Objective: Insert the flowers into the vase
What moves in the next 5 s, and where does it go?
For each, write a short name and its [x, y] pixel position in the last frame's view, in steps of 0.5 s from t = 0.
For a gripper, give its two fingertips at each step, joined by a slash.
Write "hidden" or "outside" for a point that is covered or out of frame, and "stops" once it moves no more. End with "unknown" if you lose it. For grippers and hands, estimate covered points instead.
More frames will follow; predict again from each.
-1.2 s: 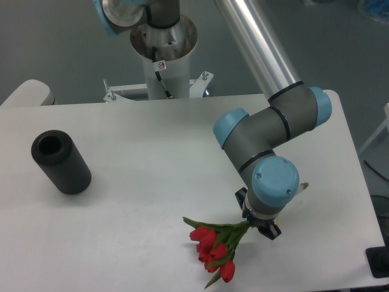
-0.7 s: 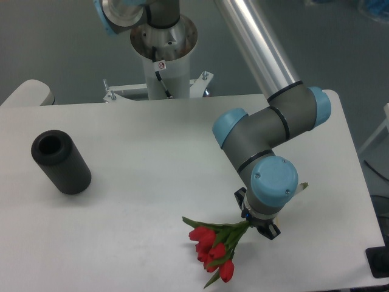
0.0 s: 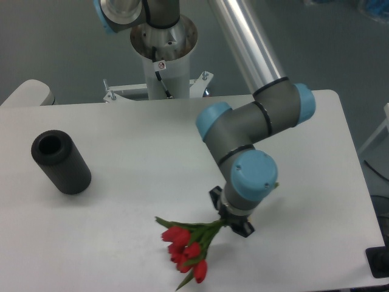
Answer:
red tulip bouquet: [201, 241] [143, 241] [77, 225] [27, 195] [9, 139] [6, 114] [7, 113] [10, 118] [13, 122] [17, 130] [27, 140]
gripper: [224, 221]/[223, 220] [170, 221]/[169, 220] [103, 207]/[102, 206] [50, 186]/[49, 185] [11, 145]/[11, 144] [6, 121]/[5, 119] [5, 125]/[4, 121] [14, 133]/[13, 126] [22, 142]/[21, 133] [30, 146]/[28, 132] [55, 159]/[49, 131]

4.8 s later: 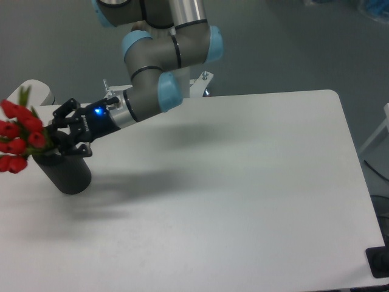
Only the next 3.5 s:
gripper: [45, 153]/[41, 134] [77, 163]/[65, 130] [118, 171]/[100, 140] [185, 193]/[163, 166] [250, 212]/[227, 187] [277, 230]/[253, 203] [285, 231]/[264, 202] [283, 230]/[263, 200]

